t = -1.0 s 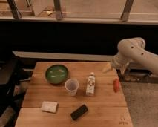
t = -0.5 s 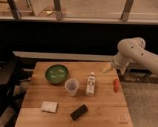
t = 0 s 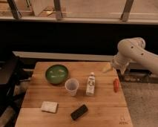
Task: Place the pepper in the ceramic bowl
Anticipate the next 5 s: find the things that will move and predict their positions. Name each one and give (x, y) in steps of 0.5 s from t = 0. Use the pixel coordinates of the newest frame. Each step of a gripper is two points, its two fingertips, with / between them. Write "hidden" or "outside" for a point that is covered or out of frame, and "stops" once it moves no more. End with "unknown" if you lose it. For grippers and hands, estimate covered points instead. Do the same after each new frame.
red pepper: (116, 85) (116, 85) (116, 85) (116, 85) (116, 85) (116, 85) (116, 85) (116, 85) (116, 85) (115, 84) (109, 79)
robot's right gripper: (104, 73)/(121, 73) (104, 73)/(121, 73) (104, 73)/(121, 73) (103, 75)/(119, 77) (106, 77)/(121, 79) (106, 77)/(120, 78) (106, 77)/(121, 80) (107, 79)/(121, 82) (109, 82)/(121, 85) (112, 82)/(116, 83) (111, 78)/(112, 78)

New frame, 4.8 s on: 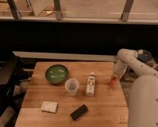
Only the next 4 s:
red pepper: (113, 82) (104, 75) (98, 72) (91, 68) (85, 65) (75, 63) (65, 65) (58, 68) (57, 70)
robot's right gripper: (113, 80)/(114, 81) (104, 73)/(105, 73) (90, 66)/(91, 66) (90, 66)/(91, 66) (85, 62)/(86, 62) (75, 60)/(76, 60) (63, 61)/(67, 61) (52, 63)/(61, 64) (50, 65)/(60, 66)

